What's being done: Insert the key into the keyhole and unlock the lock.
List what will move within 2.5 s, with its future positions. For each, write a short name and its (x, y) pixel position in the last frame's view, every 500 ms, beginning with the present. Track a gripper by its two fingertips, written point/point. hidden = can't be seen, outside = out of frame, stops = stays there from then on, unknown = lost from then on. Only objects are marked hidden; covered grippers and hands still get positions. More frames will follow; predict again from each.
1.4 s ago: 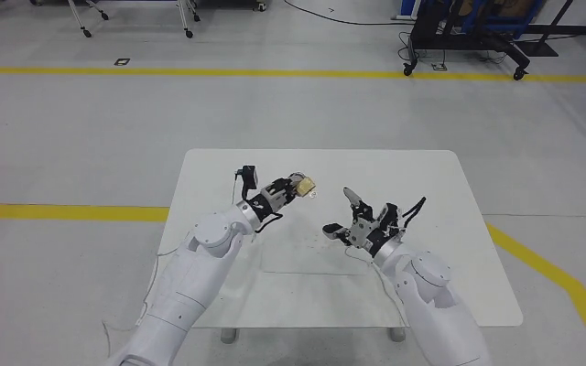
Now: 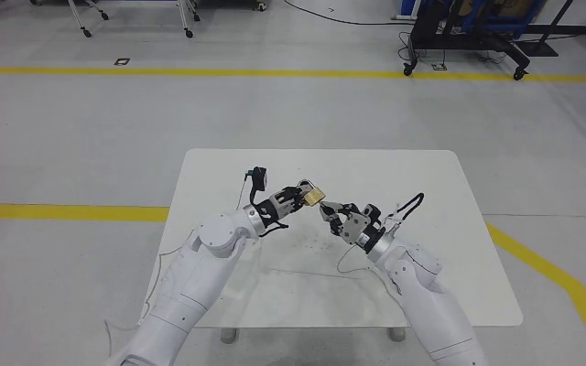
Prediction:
brass padlock: (312, 193) (313, 195) (315, 197) (318, 205) (317, 224) (317, 239)
small metal key: (322, 205) (323, 206) (324, 208) (326, 217) (323, 236) (320, 251)
robot's left gripper: (315, 186)/(315, 186) (313, 184)/(313, 184) (314, 186)/(314, 185) (319, 197)/(320, 197) (321, 221)/(321, 221) (309, 233)/(324, 228)
robot's right gripper: (322, 200)/(321, 201) (325, 201)/(325, 201) (330, 195)/(323, 209) (374, 178)/(347, 216) stops

